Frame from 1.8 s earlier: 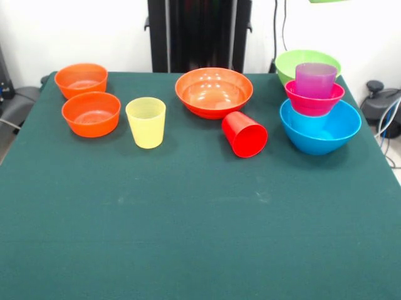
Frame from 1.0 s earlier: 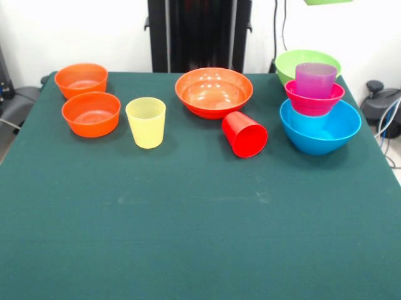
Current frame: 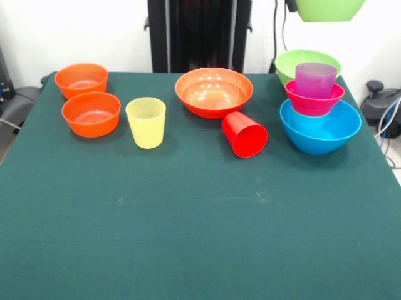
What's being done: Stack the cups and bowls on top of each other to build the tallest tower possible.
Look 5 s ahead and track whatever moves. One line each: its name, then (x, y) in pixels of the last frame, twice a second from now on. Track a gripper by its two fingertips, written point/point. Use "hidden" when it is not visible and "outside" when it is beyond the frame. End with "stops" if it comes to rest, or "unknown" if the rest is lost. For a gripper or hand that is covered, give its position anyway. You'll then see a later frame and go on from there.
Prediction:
large green bowl: (327, 2) (326, 7) (313, 17) (307, 23) (317, 28) (322, 27) (323, 28) (318, 32) (315, 37) (316, 40) (319, 40)
gripper: (301, 7)/(301, 7) (299, 14)/(299, 14) (285, 22)/(285, 22) (274, 27)/(274, 27) (281, 32)/(281, 32) (289, 33)/(289, 33) (291, 35)/(291, 35) (290, 39)/(290, 39) (285, 46)/(285, 46) (285, 49)/(285, 49) (288, 48)/(288, 48)

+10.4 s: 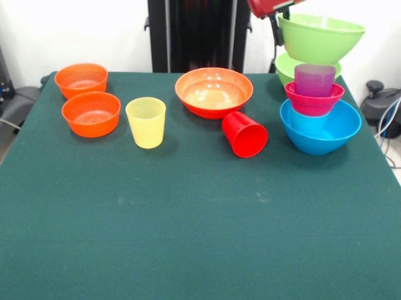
large green bowl: (321, 38) (321, 38) (323, 39) (317, 42) (309, 43) (308, 43) (316, 43) (324, 41) stops
gripper: (287, 43)/(287, 43) (287, 43)/(287, 43) (290, 44)/(290, 44) (284, 49)/(284, 49) (276, 52)/(276, 52) (274, 52)/(274, 52) (282, 50)/(282, 50) (291, 49)/(291, 49) stops

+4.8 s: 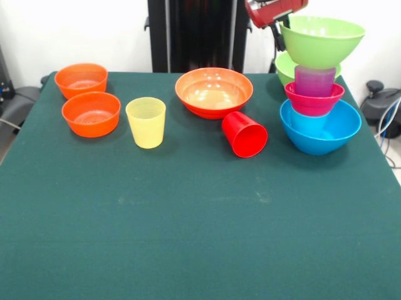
large green bowl: (322, 41) (322, 41) (322, 41) (322, 41) (322, 42) (322, 42) (321, 45) (316, 46) (309, 46) (295, 46) (295, 46)
gripper: (289, 48)/(289, 48) (289, 49)/(289, 49) (289, 49)/(289, 49) (289, 49)/(289, 49) (289, 49)/(289, 49) (288, 50)/(288, 50) (288, 52)/(288, 52) (288, 54)/(288, 54) (298, 49)/(277, 58) stops

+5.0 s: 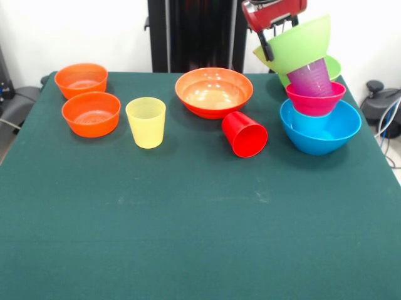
large green bowl: (295, 46) (314, 45) (321, 48) (331, 49) (318, 48) (308, 48) (324, 52) (343, 51) (349, 54) (345, 53) (342, 52)
translucent purple cup: (311, 82) (320, 81) (329, 86) (325, 89) (323, 88) (323, 88) (326, 89) (331, 91) stops
small pink bowl: (315, 98) (321, 95) (328, 99) stops
blue cup: (310, 122) (316, 121) (320, 122) stops
gripper: (298, 49)/(277, 58) (287, 54)/(287, 54) (287, 54)/(287, 54) (295, 53)/(295, 53) (321, 48)/(300, 57) (322, 51)/(301, 60) (322, 52)/(301, 61) (311, 56)/(311, 56) (310, 57)/(310, 57) (309, 57)/(309, 57) (307, 57)/(307, 57)

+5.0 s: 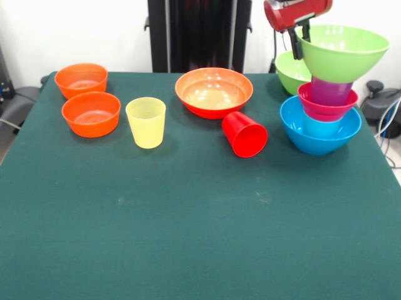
large green bowl: (342, 52) (338, 52) (335, 52) (317, 51) (303, 51) (301, 51) (303, 40) (248, 126) (167, 188) (126, 177) (115, 161)
translucent purple cup: (331, 91) (329, 91) (328, 91) (324, 88) (321, 86) (322, 86) (325, 88) (323, 91) stops
red cup: (244, 134) (244, 134) (244, 134) (244, 134) (244, 134) (244, 134) (244, 134) (232, 131) (211, 130) (199, 130) (192, 130)
gripper: (307, 57)/(307, 57) (300, 57)/(300, 57) (299, 57)/(299, 57) (310, 53)/(288, 62) (309, 53)/(287, 62) (307, 53)/(286, 62) (306, 48)/(284, 56) outside outside outside outside

